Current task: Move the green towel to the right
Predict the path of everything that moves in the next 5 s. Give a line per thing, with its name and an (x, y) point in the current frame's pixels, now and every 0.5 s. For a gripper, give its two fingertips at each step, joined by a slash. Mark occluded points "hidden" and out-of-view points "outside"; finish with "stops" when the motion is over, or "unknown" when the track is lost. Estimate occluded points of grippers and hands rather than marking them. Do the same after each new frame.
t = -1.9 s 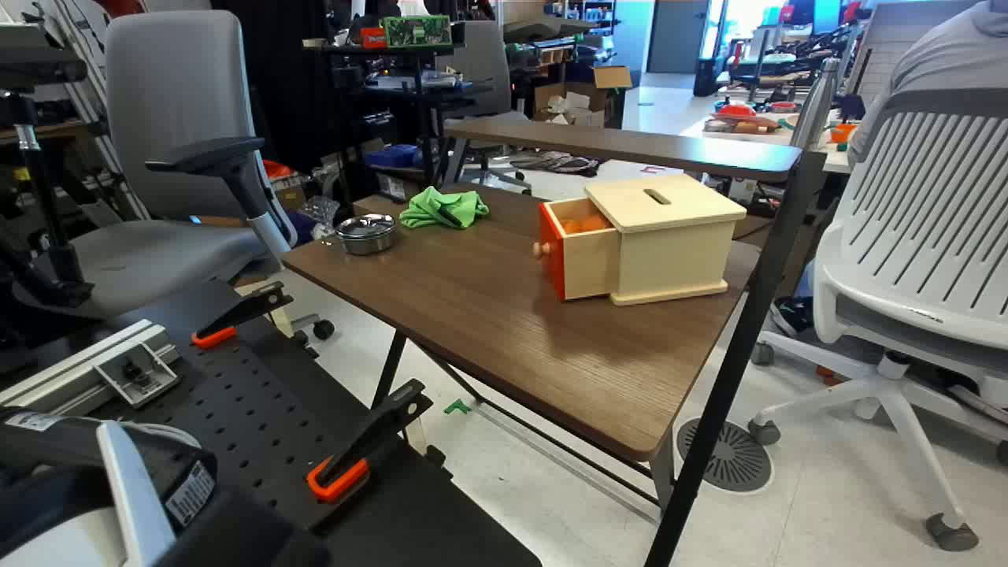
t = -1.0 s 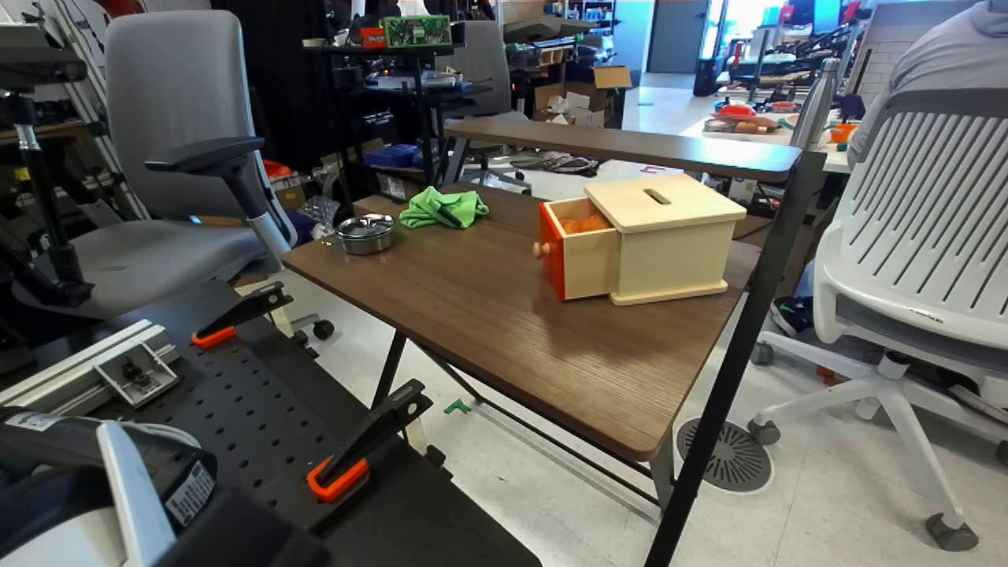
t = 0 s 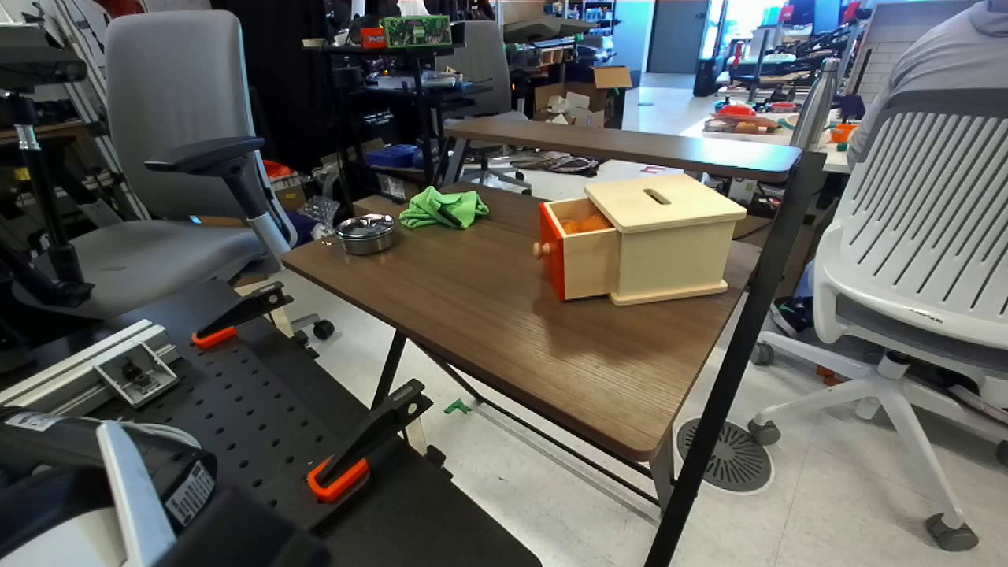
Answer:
gripper: outside outside outside outside (279, 15)/(196, 18) (315, 26)/(233, 29) (350, 45)/(279, 48) (389, 74)/(329, 78) (412, 112)/(358, 112) (426, 143)/(376, 143) (444, 163)/(396, 163)

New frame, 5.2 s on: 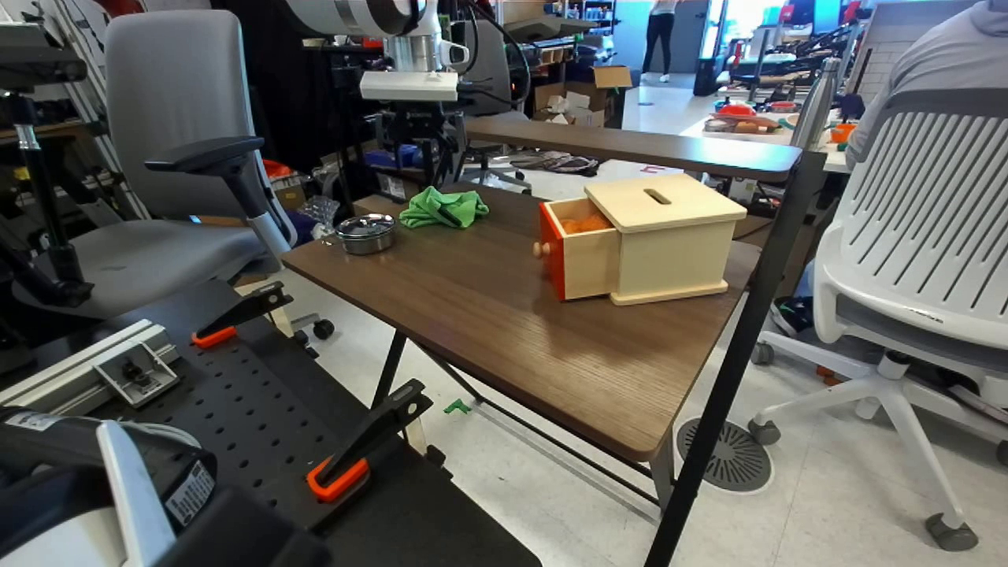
green towel: (443, 208) (443, 208) (443, 208) (445, 210) (448, 212) (452, 214) (456, 220) (458, 225) stops
gripper: (450, 171)/(403, 171) (458, 190)/(413, 189) (458, 200)/(413, 198) (464, 210)/(418, 209) (467, 217)/(422, 217) (472, 220)/(427, 219) (477, 224)/(430, 223) (477, 233)/(428, 230) (483, 237)/(431, 233) (482, 237)/(429, 232) (456, 201)/(402, 199)

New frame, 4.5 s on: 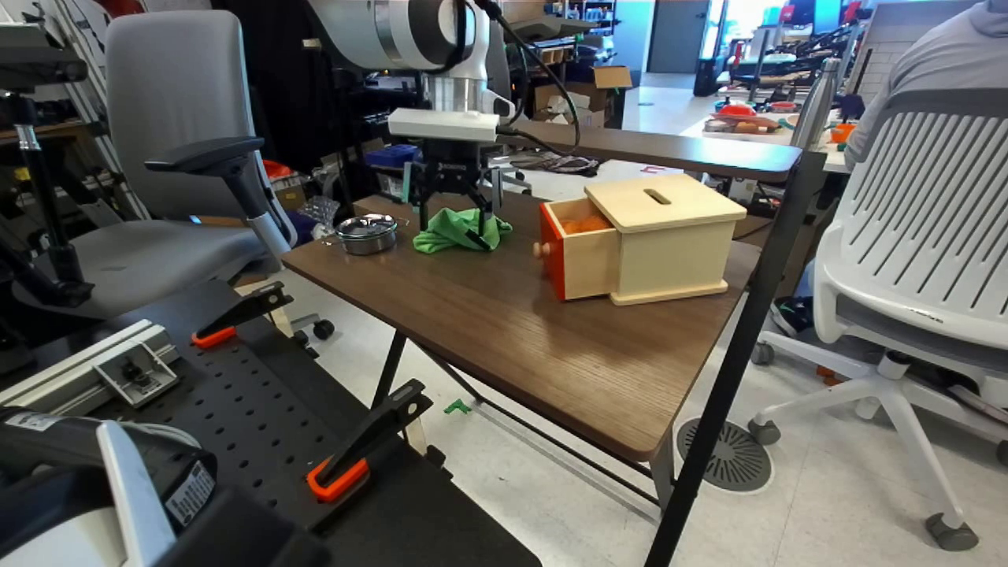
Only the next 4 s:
green towel: (461, 230) (461, 230) (461, 230) (462, 231) (464, 234) (467, 239) (472, 249) (477, 257) (479, 259)
gripper: (481, 236)/(428, 231) (454, 199)/(400, 197) (450, 195)/(396, 195) (468, 209)/(417, 207) (484, 225)/(435, 223) (492, 241)/(441, 237) (500, 255)/(447, 247) (509, 267)/(455, 252) (497, 249)/(443, 234)

